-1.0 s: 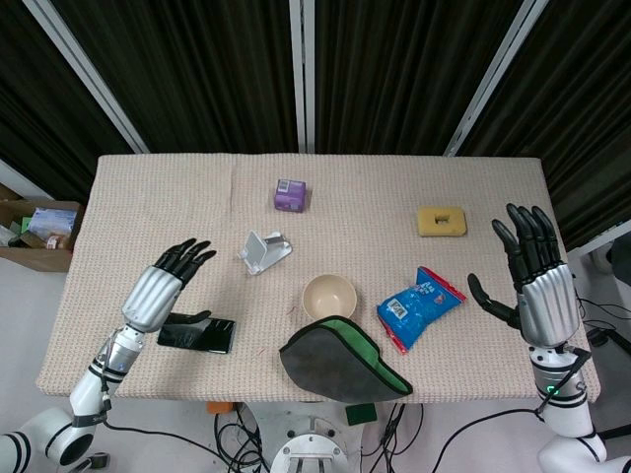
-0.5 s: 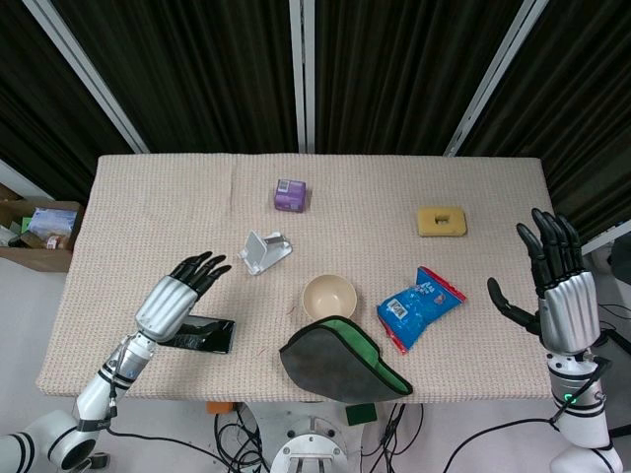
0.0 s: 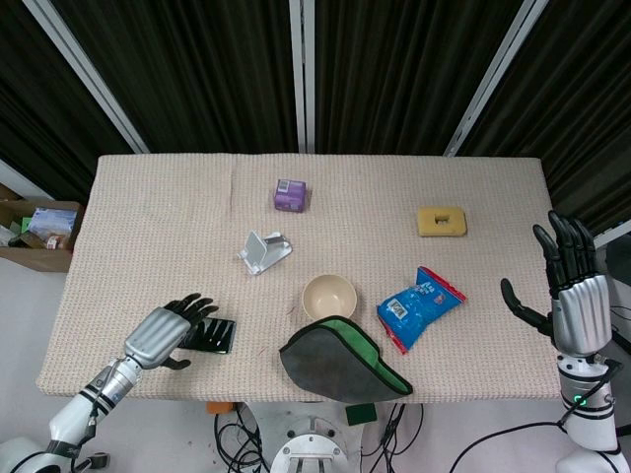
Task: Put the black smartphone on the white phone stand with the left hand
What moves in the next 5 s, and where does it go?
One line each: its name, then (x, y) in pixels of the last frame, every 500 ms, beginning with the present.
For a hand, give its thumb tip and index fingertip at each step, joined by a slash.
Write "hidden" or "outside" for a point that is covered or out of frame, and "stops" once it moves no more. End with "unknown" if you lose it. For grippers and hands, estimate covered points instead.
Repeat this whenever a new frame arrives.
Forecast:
black smartphone: (196, 333) (196, 333) (197, 331) (197, 331) (199, 321) (203, 313) (204, 285) (214, 246) (241, 242) (246, 237) (250, 238)
left robot hand: (189, 363)/(218, 307) (203, 360)/(221, 312) (205, 350)/(215, 309) (203, 349)/(214, 309) (201, 340)/(217, 301) (207, 332)/(221, 293) (211, 304)/(214, 267) (223, 265)/(217, 232) (251, 258)/(244, 229) (257, 253)/(247, 226) (263, 251)/(252, 228)
right robot hand: (505, 281)/(535, 226) (513, 282)/(544, 229) (510, 283)/(538, 231) (512, 284)/(539, 232) (513, 285)/(540, 232) (514, 286)/(541, 233) (516, 286)/(545, 234) (524, 285)/(554, 232) (533, 287)/(569, 236) (537, 289)/(575, 238) (537, 289)/(574, 238)

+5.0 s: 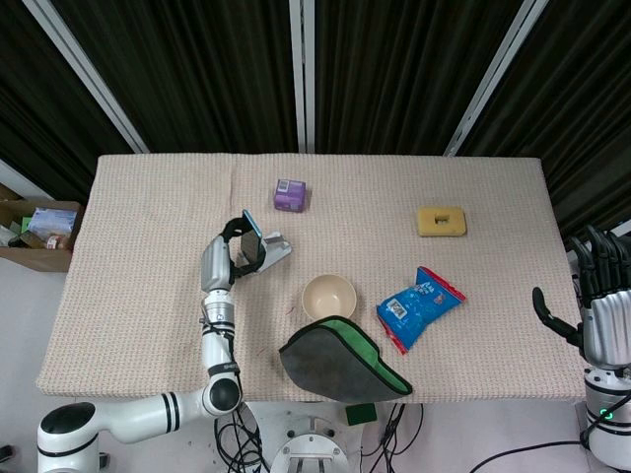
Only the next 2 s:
left robot hand: (263, 251)/(252, 228) (264, 255)/(255, 230) (267, 256)/(261, 232) (271, 258)/(259, 225) (266, 261)/(241, 210)

